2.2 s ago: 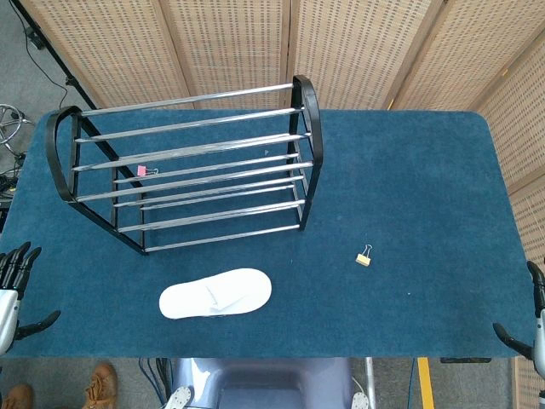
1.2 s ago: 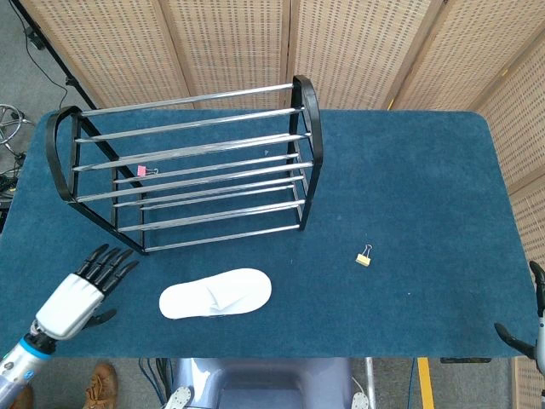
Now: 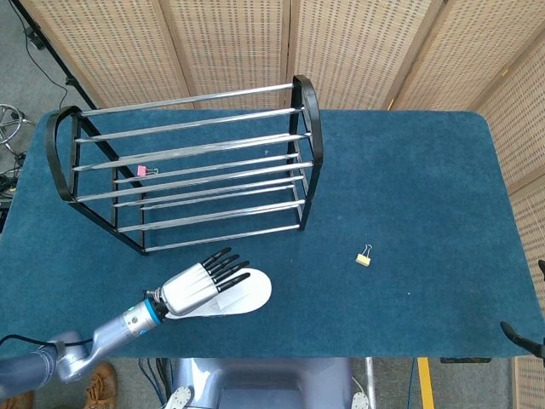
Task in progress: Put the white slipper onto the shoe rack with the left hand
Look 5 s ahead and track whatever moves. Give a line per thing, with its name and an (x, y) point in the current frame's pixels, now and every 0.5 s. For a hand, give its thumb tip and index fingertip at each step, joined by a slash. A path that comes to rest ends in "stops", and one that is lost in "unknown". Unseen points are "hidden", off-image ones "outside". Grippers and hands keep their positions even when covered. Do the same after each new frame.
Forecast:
white slipper: (216, 294) (216, 294) (217, 294) (220, 295) (220, 283) (212, 270) (204, 259) (197, 255) (192, 250) (191, 244) (194, 236)
left robot hand: (213, 295)/(250, 274) (224, 299)/(255, 284) (227, 301)/(248, 295) (228, 300)/(245, 294) (225, 283)/(241, 273) (219, 267)/(233, 255) (211, 251)/(223, 239) (202, 240)/(212, 227) (195, 230)/(204, 217) (194, 224)/(204, 210) (193, 216)/(203, 203)

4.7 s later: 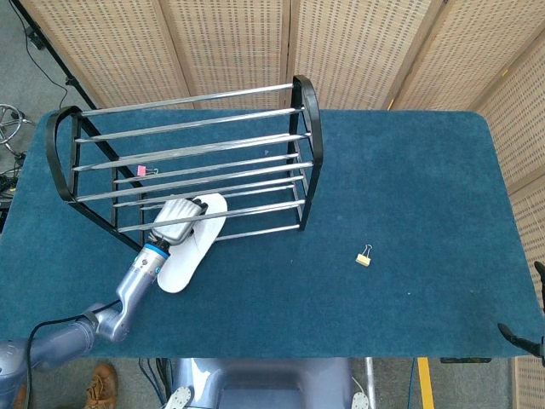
white slipper: (192, 242) (195, 232) (194, 223) (189, 217) (185, 215) stops
left robot hand: (195, 222)/(206, 208) (192, 212)/(201, 199) (187, 206)/(195, 192) (180, 204)/(188, 188) (177, 204)/(183, 185) (178, 205)/(184, 181) (180, 205)/(186, 179) (180, 208)/(187, 176) (179, 210)/(187, 175) (177, 213)/(184, 174) (177, 217)/(187, 178)

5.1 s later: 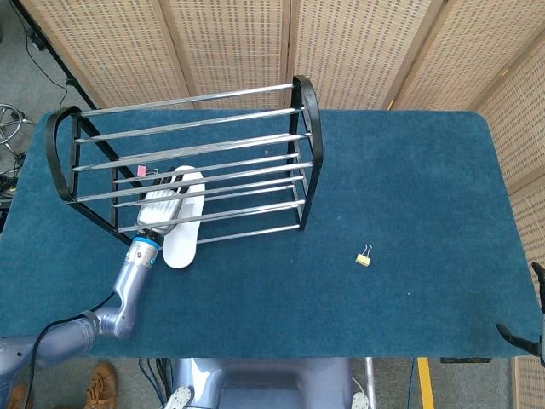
left robot hand: (177, 218)/(189, 181) (177, 222)/(189, 187) (181, 227)/(195, 192) (188, 229)/(202, 195) (192, 231)/(206, 198) (199, 234)/(214, 203) (206, 238)/(222, 208) (214, 243)/(230, 215) (223, 253)/(242, 225) (234, 275)/(257, 251) (214, 302)/(240, 284)

